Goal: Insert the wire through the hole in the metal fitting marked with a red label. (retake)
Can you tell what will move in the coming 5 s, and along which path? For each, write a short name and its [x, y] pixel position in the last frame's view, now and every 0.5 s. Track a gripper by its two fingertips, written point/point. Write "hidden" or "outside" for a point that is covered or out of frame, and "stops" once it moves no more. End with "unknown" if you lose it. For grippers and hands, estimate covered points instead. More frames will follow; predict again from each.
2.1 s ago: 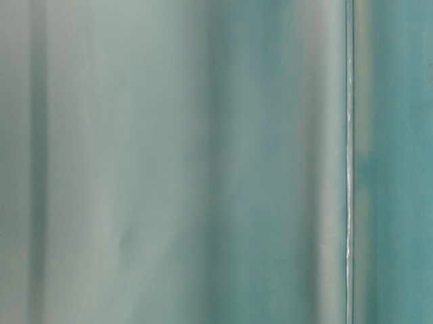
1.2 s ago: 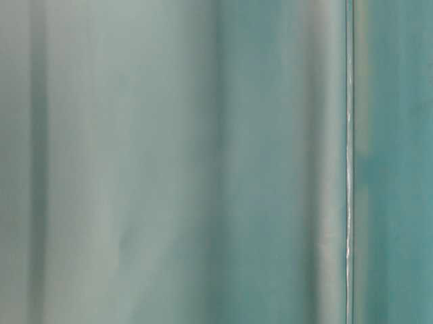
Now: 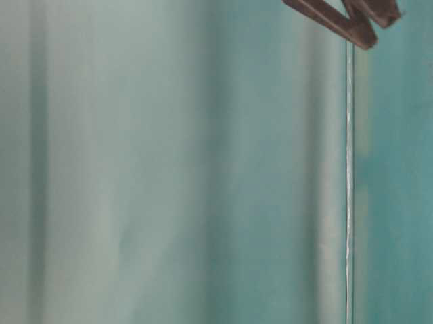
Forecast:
white wire: hidden hidden hidden hidden hidden hidden hidden [324, 74] [345, 73] [366, 71] hidden
right gripper: [369, 46]/[391, 23] [432, 62]/[432, 40] [432, 82]/[432, 59] [432, 84]/[432, 67] [432, 81]/[432, 75] [432, 82]/[432, 79] [408, 86]/[409, 83] [320, 73]/[326, 70] [342, 63]/[348, 60] [363, 52]/[371, 49] [412, 47]/[416, 44]
left gripper: outside [363, 319]/[370, 323] [356, 315]/[365, 319] [356, 315]/[365, 319] [356, 315]/[365, 319] [351, 313]/[360, 317] [322, 310]/[332, 315] [266, 305]/[276, 309] [314, 300]/[325, 303] [362, 295]/[375, 298] [420, 291]/[426, 295]

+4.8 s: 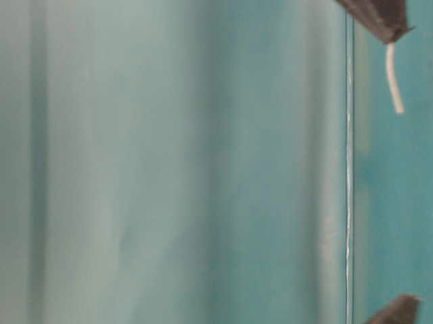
right gripper: [388, 43]/[395, 40] [432, 51]/[432, 47] outside outside outside outside outside outside outside outside outside
left gripper: [405, 295]/[418, 298] [432, 287]/[432, 292] [432, 287]/[432, 292] [432, 286]/[432, 290] [432, 284]/[432, 289] [432, 282]/[432, 287] [432, 278]/[432, 283] [432, 275]/[432, 280] [432, 275]/[432, 280] [432, 271]/[432, 277] [432, 263]/[432, 270]

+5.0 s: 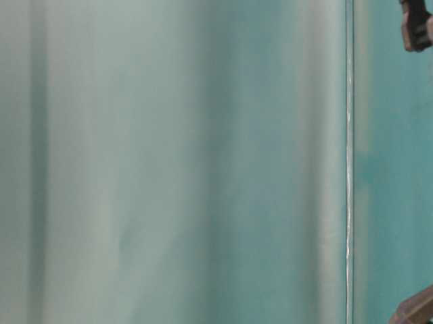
right gripper: outside outside outside outside outside [432, 136]/[432, 133] [432, 122]/[432, 119] [432, 108]/[432, 106] [432, 100]/[432, 98] [432, 100]/[432, 98] [425, 99]/[430, 98]

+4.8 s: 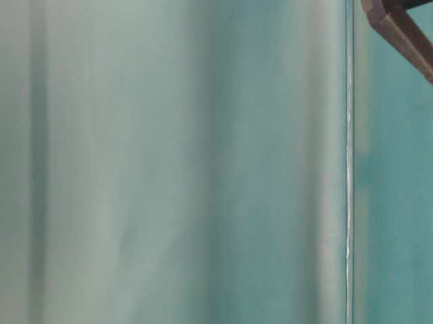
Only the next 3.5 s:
right gripper: [432, 100]/[432, 98] [412, 99]/[426, 98] [391, 98]/[420, 97] [378, 98]/[415, 98] [385, 100]/[422, 101] [395, 103]/[432, 103] [394, 105]/[432, 106] [395, 107]/[432, 107]

